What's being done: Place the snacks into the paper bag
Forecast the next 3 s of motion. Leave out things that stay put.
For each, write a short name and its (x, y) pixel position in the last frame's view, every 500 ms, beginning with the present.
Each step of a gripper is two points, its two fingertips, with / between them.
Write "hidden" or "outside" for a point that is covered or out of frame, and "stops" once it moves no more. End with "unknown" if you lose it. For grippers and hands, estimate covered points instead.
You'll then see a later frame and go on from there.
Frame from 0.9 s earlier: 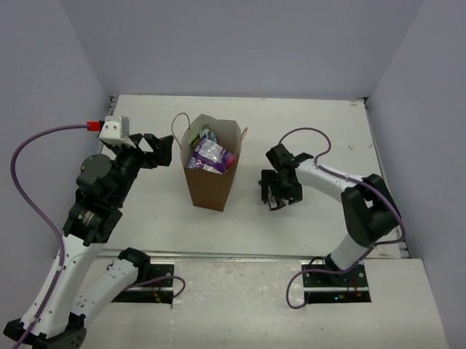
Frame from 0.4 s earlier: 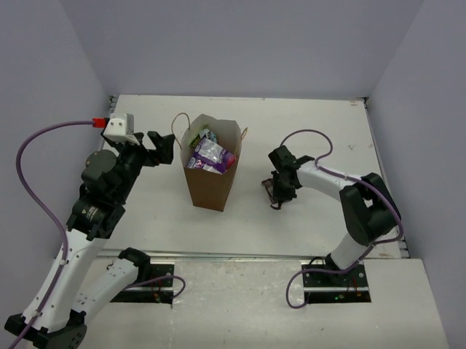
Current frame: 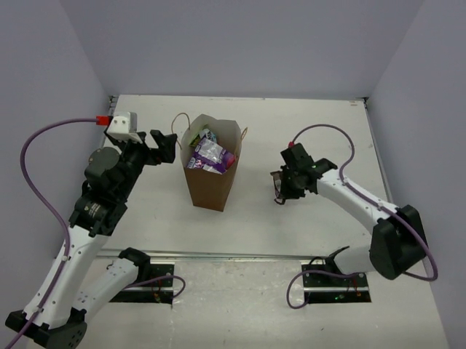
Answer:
brown snack bar: (279, 187) (265, 104) (228, 100) (225, 134) (223, 156) stops
robot's right gripper: (281, 196)/(283, 197) (264, 119)/(267, 119) (229, 116)/(232, 116) (208, 113)/(232, 111) (244, 105)/(272, 108) (275, 122)/(302, 131) (292, 153)/(317, 163)

